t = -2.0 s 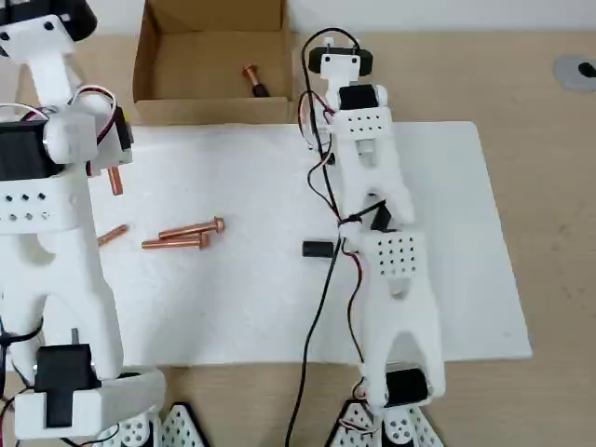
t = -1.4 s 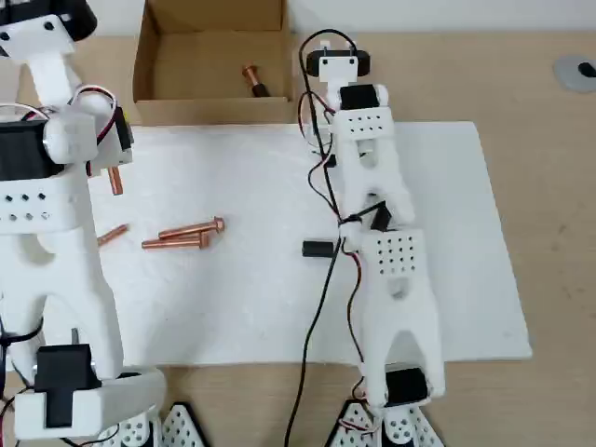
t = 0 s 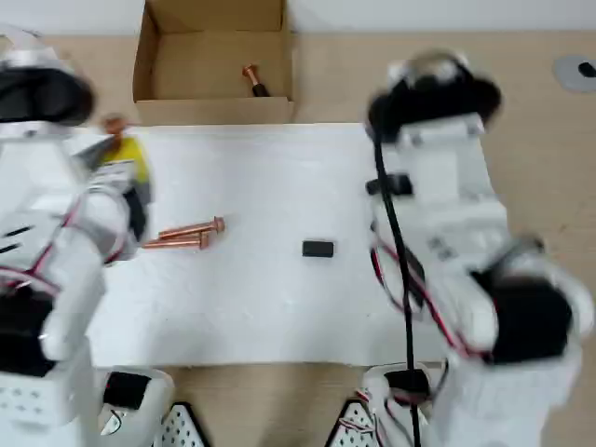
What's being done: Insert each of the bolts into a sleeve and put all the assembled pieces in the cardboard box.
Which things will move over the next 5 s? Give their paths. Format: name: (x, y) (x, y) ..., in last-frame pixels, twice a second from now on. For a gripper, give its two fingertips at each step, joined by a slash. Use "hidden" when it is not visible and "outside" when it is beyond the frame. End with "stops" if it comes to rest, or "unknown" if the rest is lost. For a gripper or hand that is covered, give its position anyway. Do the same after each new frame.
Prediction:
copper bolt: (116, 139) (188, 140) (260, 142) (298, 141) (314, 139) (324, 129) (316, 125) (313, 141) (307, 135) (308, 129) (309, 133)
black sleeve: hidden hidden (376, 196) (364, 194) (345, 191) (329, 187) stops
left gripper: (110, 137)/(130, 138) (181, 137)/(202, 138) (253, 136)/(273, 138) (291, 133)/(312, 135) (306, 128)/(328, 132) (314, 115)/(339, 119) (305, 110)/(332, 114) (305, 129)/(328, 132) (298, 124)/(322, 127) (298, 117)/(323, 117) (301, 121)/(324, 121)
right gripper: (398, 141)/(421, 138) (384, 164)/(407, 160) (371, 186)/(394, 182) (354, 192)/(376, 186) (335, 186)/(357, 178) (319, 180)/(339, 171) (318, 179)/(336, 171) stops

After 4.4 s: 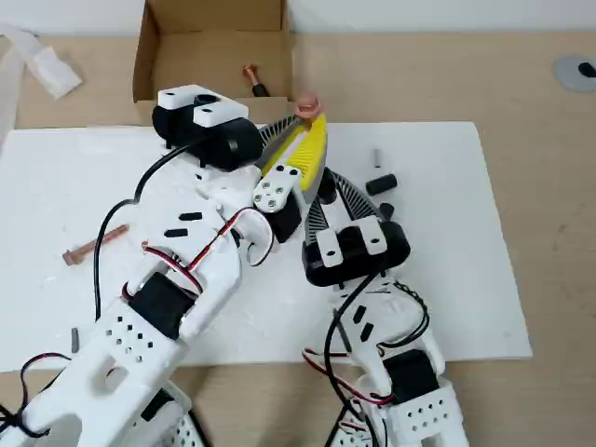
copper bolt: (308, 128) (308, 133) (314, 135) (320, 136) (323, 139) (322, 147) (323, 175) (320, 155) (317, 111) hidden hidden
black sleeve: (327, 186) (327, 186) (328, 188) (330, 189) (330, 190) (330, 191) (328, 191) (322, 157) (317, 113) hidden hidden
left gripper: (298, 115)/(323, 116) (300, 121)/(323, 121) (306, 122)/(329, 122) (313, 123)/(335, 124) (315, 126)/(336, 129) (313, 134)/(335, 137) (299, 145)/(332, 154) (234, 160)/(269, 165) (149, 173)/(181, 172) (123, 175)/(155, 173) (126, 190)/(159, 187)
right gripper: (317, 178)/(333, 171) (317, 178)/(333, 171) (318, 179)/(336, 172) (320, 181)/(338, 173) (321, 181)/(339, 175) (321, 182)/(338, 176) (318, 183)/(336, 174) (312, 153)/(332, 143) (296, 96)/(318, 87) (254, 32)/(273, 25) (238, 64)/(255, 58)

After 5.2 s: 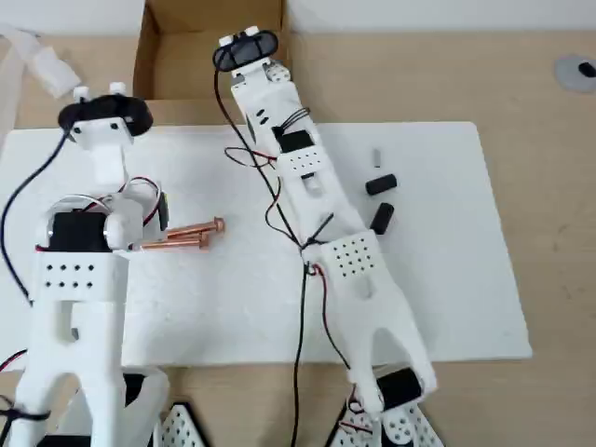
copper bolt: hidden hidden hidden (94, 245) (93, 242) (88, 227) (88, 221) (88, 220) (88, 220) (86, 220) (64, 219)
left gripper: (128, 199)/(162, 197) (128, 199)/(162, 197) (92, 212)/(118, 212) (101, 241)/(83, 260) (87, 247)/(78, 267) (87, 245)/(81, 262) (71, 217)/(66, 236) (78, 198)/(69, 232) (85, 194)/(76, 234) (81, 208)/(76, 228) (55, 203)/(47, 216)
right gripper: (237, 80)/(252, 75) (235, 79)/(277, 61) (251, 74)/(291, 61) (282, 88)/(320, 77) (297, 101)/(334, 90) (296, 111)/(333, 98) (295, 115)/(332, 99) (294, 116)/(329, 98) (293, 116)/(329, 98) (293, 116)/(329, 98) (293, 123)/(328, 103)

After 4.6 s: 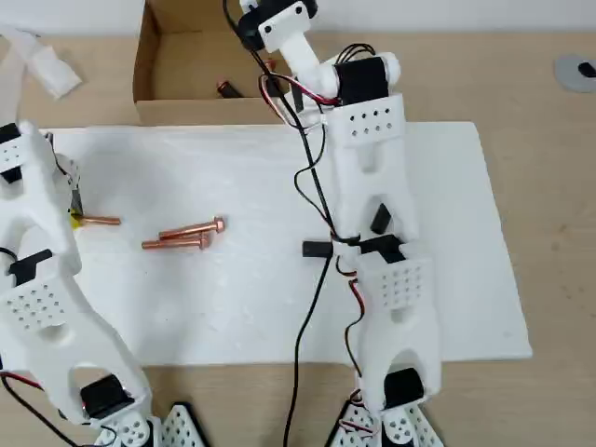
copper bolt: (86, 220) (59, 219) (46, 226) hidden (6, 221) (7, 226) (8, 229) (8, 229) (8, 229) (8, 229) (43, 224)
left gripper: (80, 211)/(75, 226) (49, 201)/(40, 213) (40, 202)/(26, 212) (23, 196)/(37, 194) (4, 209)/(22, 203) (1, 221)/(20, 213) (2, 224)/(21, 216) (2, 224)/(21, 216) (2, 224)/(21, 216) (2, 224)/(21, 216) (34, 216)/(55, 209)
right gripper: (293, 116)/(329, 98) (293, 124)/(328, 105) (310, 181)/(337, 155) (313, 222)/(331, 191) (311, 243)/(324, 210) (308, 254)/(320, 224) (306, 257)/(315, 239) (310, 248)/(318, 231) (313, 211)/(323, 196) (338, 179)/(351, 165) (355, 176)/(372, 164)

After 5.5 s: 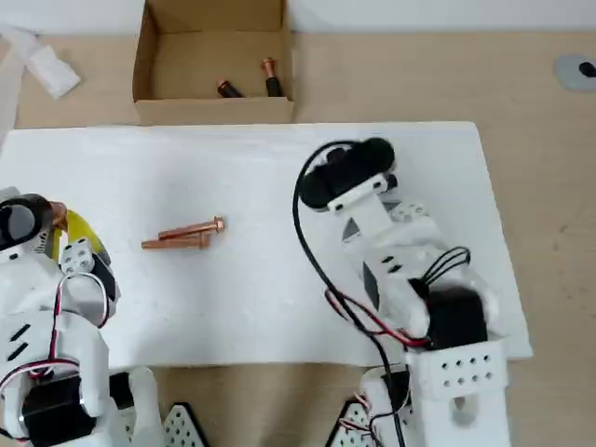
copper bolt: (58, 223) (50, 192) (120, 175) (190, 158) (198, 149) (230, 161) (259, 169) (271, 160) (283, 152) (288, 153) (295, 161)
black sleeve: (337, 158) (323, 172) (305, 178) (288, 183) (308, 170) (325, 168) (336, 168) (324, 174) (311, 180) stops
left gripper: (48, 217)/(69, 210) (39, 185)/(63, 177) (106, 169)/(133, 162) (173, 152)/(202, 148) (177, 146)/(210, 142) (211, 157)/(242, 157) (240, 163)/(270, 166) (251, 152)/(281, 155) (263, 141)/(292, 143) (268, 140)/(297, 142) (277, 148)/(305, 152)
right gripper: (330, 165)/(348, 155) (314, 176)/(334, 167) (296, 181)/(317, 171) (278, 186)/(299, 175) (295, 171)/(319, 156) (312, 169)/(336, 157) (323, 168)/(348, 159) (311, 176)/(334, 165) (299, 184)/(321, 171) stops

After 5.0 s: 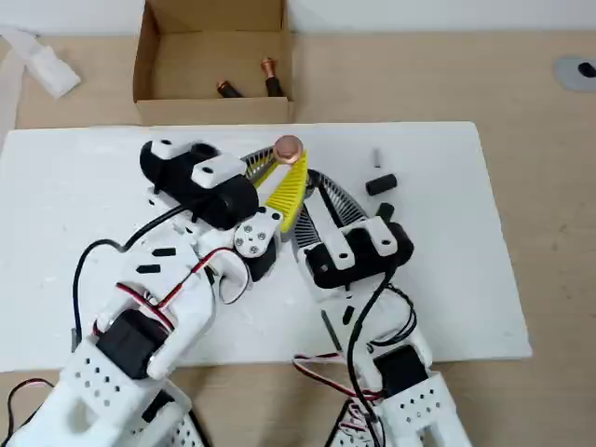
copper bolt: (295, 161) (299, 163) (305, 165) (306, 170) (309, 185) (305, 180) hidden hidden hidden hidden (255, 70)
black sleeve: (308, 182) (308, 182) hidden hidden (308, 187) (304, 183) hidden hidden hidden hidden (247, 71)
left gripper: (277, 148)/(305, 152) (282, 147)/(311, 153) (291, 148)/(318, 156) (290, 147)/(318, 158) (276, 140)/(313, 158) (179, 130)/(215, 135) (136, 170)/(169, 175) (124, 177)/(156, 180) (118, 188)/(149, 189) (120, 203)/(152, 202) (122, 218)/(154, 215)
right gripper: (297, 185)/(319, 172) (297, 185)/(319, 172) (297, 186)/(320, 172) (298, 187)/(320, 174) (296, 189)/(318, 177) (292, 182)/(317, 170) (260, 93)/(280, 84) (250, 77)/(269, 70) (251, 68)/(272, 61) (269, 70)/(298, 61) (286, 71)/(324, 61)

